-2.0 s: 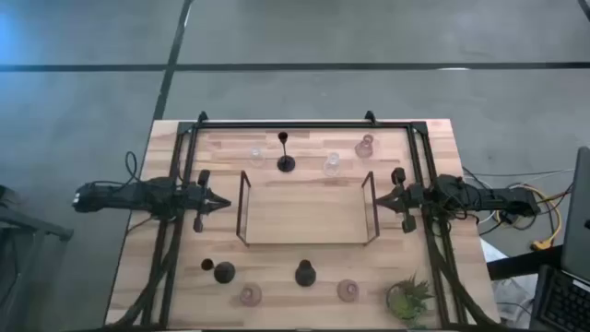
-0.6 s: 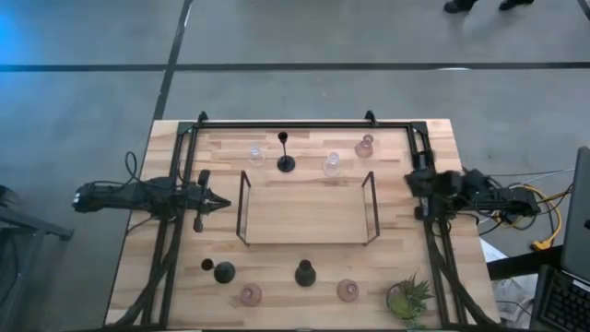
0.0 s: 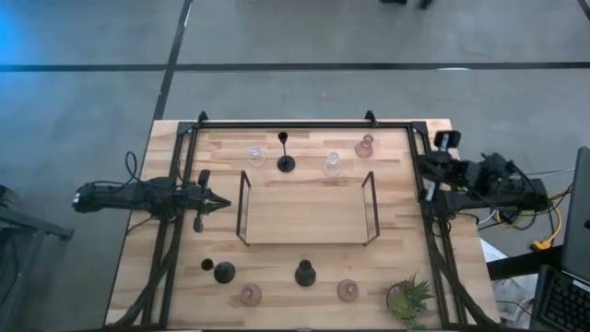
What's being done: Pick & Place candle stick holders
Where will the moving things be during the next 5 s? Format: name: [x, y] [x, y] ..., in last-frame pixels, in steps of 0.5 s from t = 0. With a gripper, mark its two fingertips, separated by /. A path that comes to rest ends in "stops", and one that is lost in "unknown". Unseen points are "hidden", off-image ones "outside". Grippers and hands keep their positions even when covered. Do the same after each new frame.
black candlestick holder: [286, 153] [286, 153] [286, 153] [286, 153] [286, 153] [286, 153] [286, 153] [294, 157] [314, 173] [329, 188] [338, 184]
robot's right gripper: [411, 153]/[411, 153] [346, 143]/[346, 143] [310, 137]/[310, 137] [297, 147]/[297, 147] [292, 149]/[292, 146] [287, 148]/[287, 140] [281, 150]/[281, 144] [285, 141]/[285, 141] [312, 162]/[312, 162] [330, 188]/[330, 188] [337, 179]/[337, 179]

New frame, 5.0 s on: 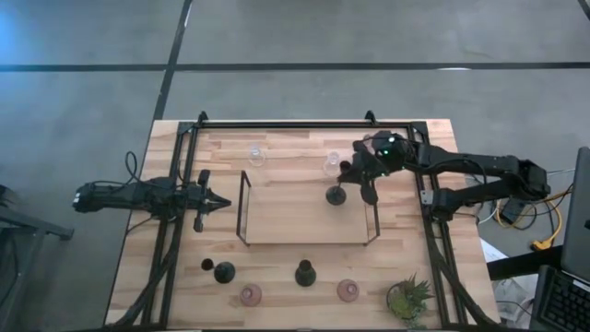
black candlestick holder: [338, 184] [347, 179] [348, 180] [348, 182] [349, 184] [349, 186] stops
robot's right gripper: [337, 179]/[337, 179] [345, 174]/[345, 174] [346, 175]/[346, 175] [347, 177]/[347, 177] [348, 182]/[348, 182] [348, 183]/[348, 181] [347, 186]/[347, 176] [355, 184]/[356, 170] [381, 185]/[382, 173] [395, 185]/[398, 176] [397, 184]/[401, 176]

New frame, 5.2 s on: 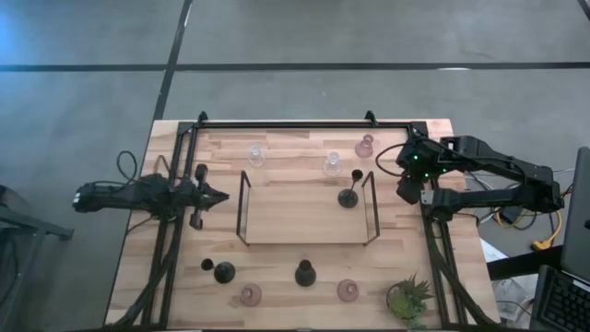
robot's left gripper: [230, 196]/[230, 197] [220, 202]/[220, 203] [229, 220]/[228, 221] [206, 231]/[206, 232] [193, 248]/[193, 248] [199, 264]/[199, 264] [209, 277]/[209, 278] [210, 274]/[210, 275] [210, 267]/[210, 269] [212, 262]/[212, 270] [214, 263]/[214, 272]
robot's right gripper: [397, 183]/[400, 176] [397, 181]/[400, 176] [397, 181]/[400, 176] [394, 179]/[396, 175] [393, 178]/[395, 175] [391, 177]/[393, 174] [387, 174]/[388, 172] stops

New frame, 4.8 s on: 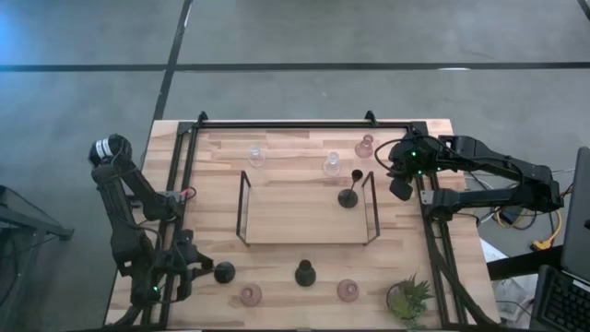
black candlestick holder: [218, 270] [219, 270] [220, 268] [228, 248] [260, 179] [275, 172] [268, 178] [264, 183] stops
robot's left gripper: [213, 265]/[213, 273] [216, 263]/[216, 270] [217, 268]/[217, 268] [215, 251]/[215, 252] [261, 172]/[261, 172] [276, 165]/[276, 165] [267, 169]/[267, 169] [263, 173]/[263, 174] [265, 176]/[265, 176] stops

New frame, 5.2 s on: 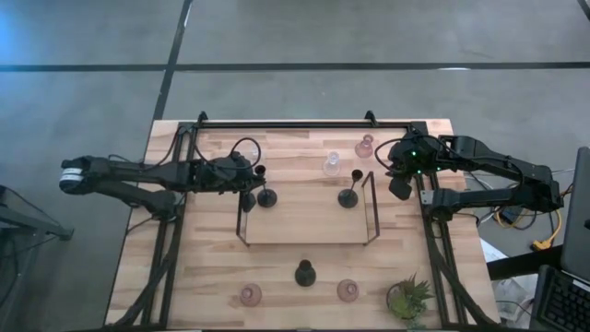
robot's left gripper: [265, 178]/[265, 178] [262, 179]/[262, 179] [262, 179]/[262, 179] [262, 179]/[262, 179] [261, 179]/[262, 180] [261, 176]/[262, 179] [261, 173]/[263, 180] [260, 172]/[264, 186] [242, 172]/[247, 185] [237, 193]/[236, 209] [268, 236]/[267, 250]

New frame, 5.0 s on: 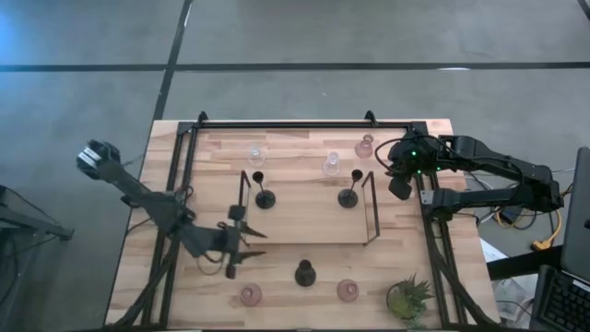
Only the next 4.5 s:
black candlestick holder: [305, 273] [305, 273] [305, 273] [307, 271] [315, 255] [315, 219] [310, 212] [309, 216] stops
robot's left gripper: [268, 236]/[267, 250] [294, 246]/[292, 259] [307, 260]/[302, 272] [315, 263]/[312, 270] [322, 251]/[322, 251] [322, 205]/[322, 205] [316, 201]/[316, 201] [316, 206]/[316, 206] stops

